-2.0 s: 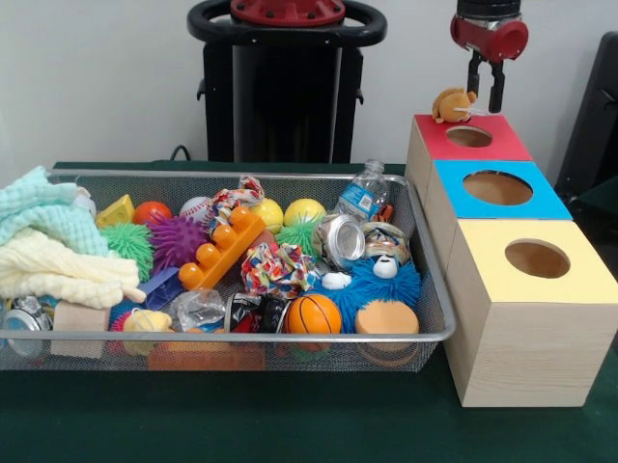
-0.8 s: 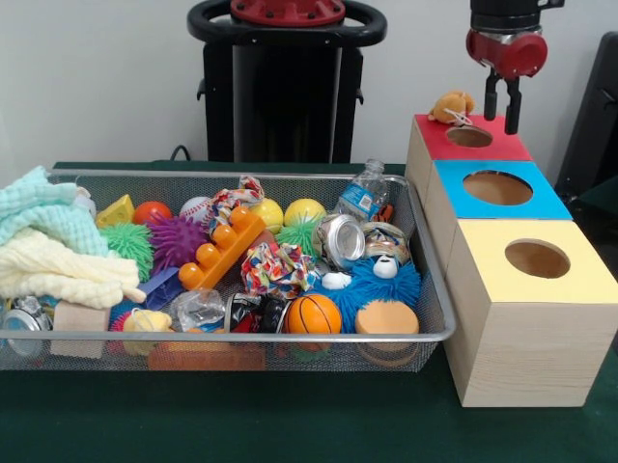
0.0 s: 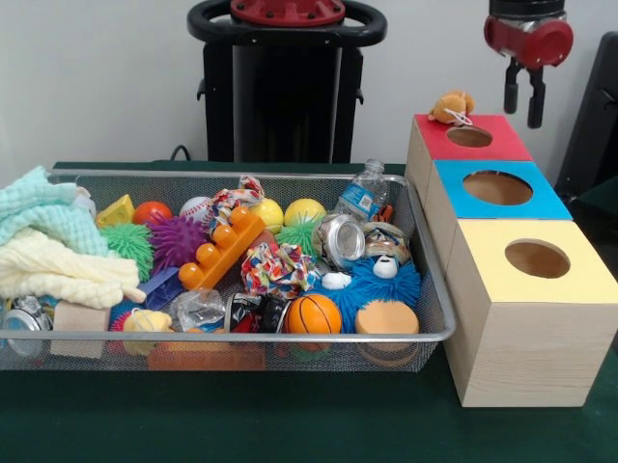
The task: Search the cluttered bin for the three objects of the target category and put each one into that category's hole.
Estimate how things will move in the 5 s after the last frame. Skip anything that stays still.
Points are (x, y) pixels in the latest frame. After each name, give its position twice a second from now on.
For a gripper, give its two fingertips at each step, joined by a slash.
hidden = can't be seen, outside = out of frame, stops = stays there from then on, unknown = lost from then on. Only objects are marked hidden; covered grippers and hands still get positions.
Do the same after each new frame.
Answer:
gripper: (526, 119)/(507, 108) (581, 55)/(557, 51) (564, 33)/(544, 31) (557, 23)/(535, 24) (523, 58)/(504, 58) (488, 77)/(471, 75) (469, 73)/(452, 69) (463, 73)/(446, 69) (454, 72)/(438, 69) (448, 73)/(433, 70) (454, 75)/(438, 71)

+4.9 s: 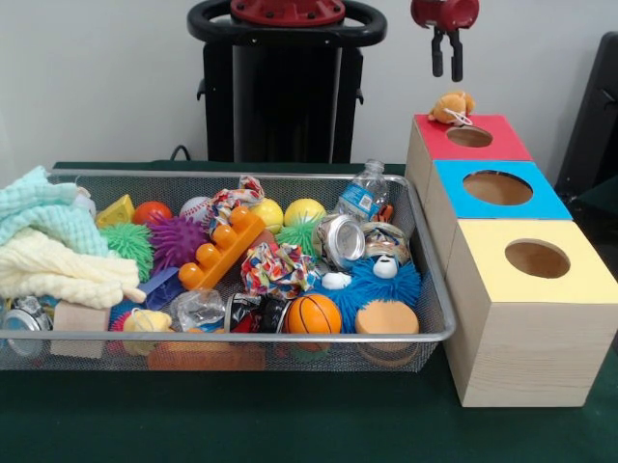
small brown plush bear: (451, 107) (451, 107) (451, 107) (451, 107) (451, 109) (451, 111) (450, 112) (462, 124) (485, 132) (502, 134) (502, 134)
gripper: (452, 75)/(437, 71) (458, 74)/(442, 70) (454, 77)/(438, 73) (443, 87)/(429, 81) (444, 93)/(430, 87) (443, 92)/(430, 87) (442, 91)/(430, 85) (445, 99)/(433, 92) (456, 117)/(446, 110) (455, 126)/(445, 120) (440, 113)/(431, 108)

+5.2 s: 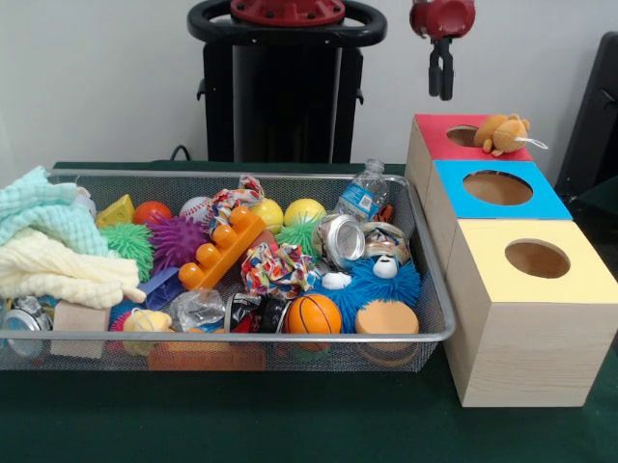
gripper: (448, 80)/(437, 78) (469, 57)/(457, 54) (464, 92)/(454, 86) (452, 110)/(444, 103) (489, 106)/(477, 101) (524, 101)/(510, 95) (494, 137)/(483, 131) (475, 169)/(465, 162) (507, 165)/(494, 156) (530, 90)/(512, 77) (538, 95)/(517, 84)

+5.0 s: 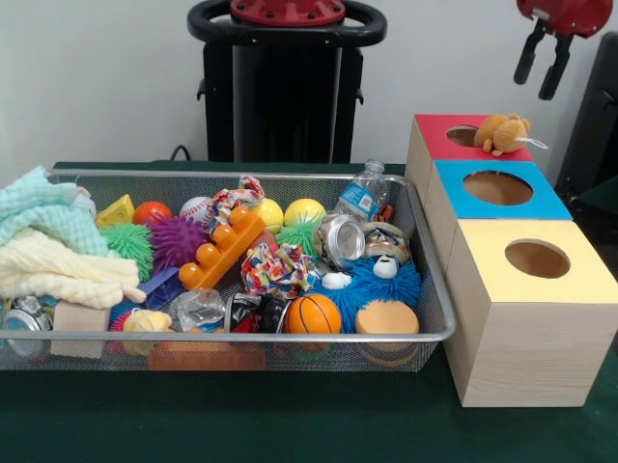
gripper: (536, 86)/(516, 74) (538, 126)/(514, 116) (528, 136)/(505, 125) (548, 134)/(524, 124) (553, 150)/(529, 140) (566, 165)/(540, 157) (562, 181)/(538, 171) (575, 174)/(550, 165) (583, 160)/(559, 151) (572, 148)/(549, 140) (558, 134)/(537, 126)

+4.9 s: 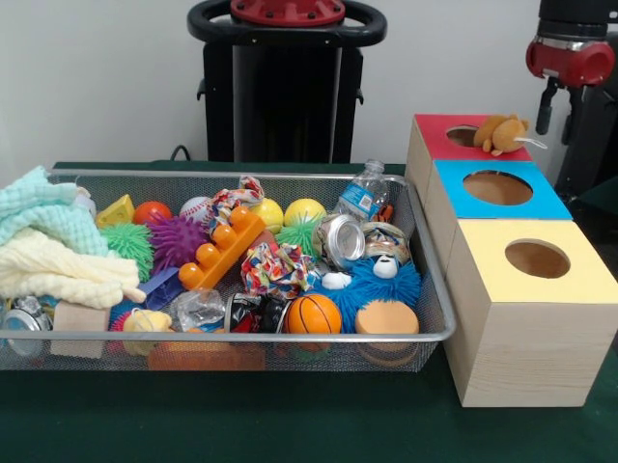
small brown plush bear: (501, 134) (497, 133) (495, 133) (495, 133) (495, 133) (495, 133) (495, 133) (498, 133) (514, 128) hidden hidden
gripper: (561, 136)/(540, 128) (543, 126)/(524, 119) (545, 122)/(525, 115) (547, 121)/(527, 114) (540, 118)/(521, 111) (538, 107)/(519, 102) (524, 108)/(507, 103) (533, 137)/(515, 130) (555, 144)/(534, 137) (548, 151)/(527, 144) (552, 143)/(531, 137)

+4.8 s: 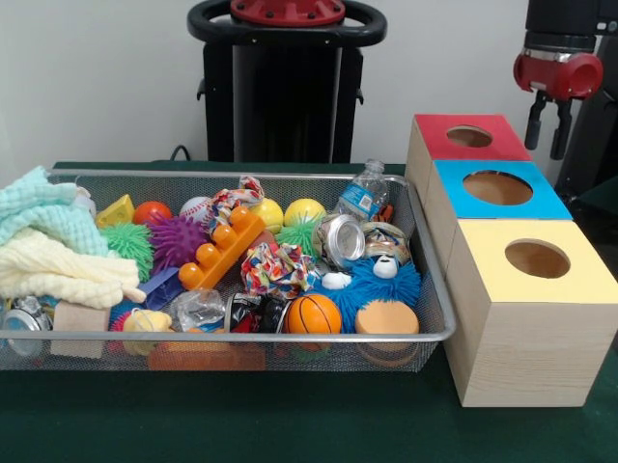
gripper: (551, 146)/(530, 139) (547, 113)/(527, 109) (453, 51)/(439, 46) (263, 30)/(270, 26) (183, 56)/(191, 49) (146, 127)/(146, 116) (148, 186)/(142, 174) (183, 219)/(174, 207) (144, 242)/(141, 232) (94, 289)/(96, 277) (105, 323)/(103, 306)

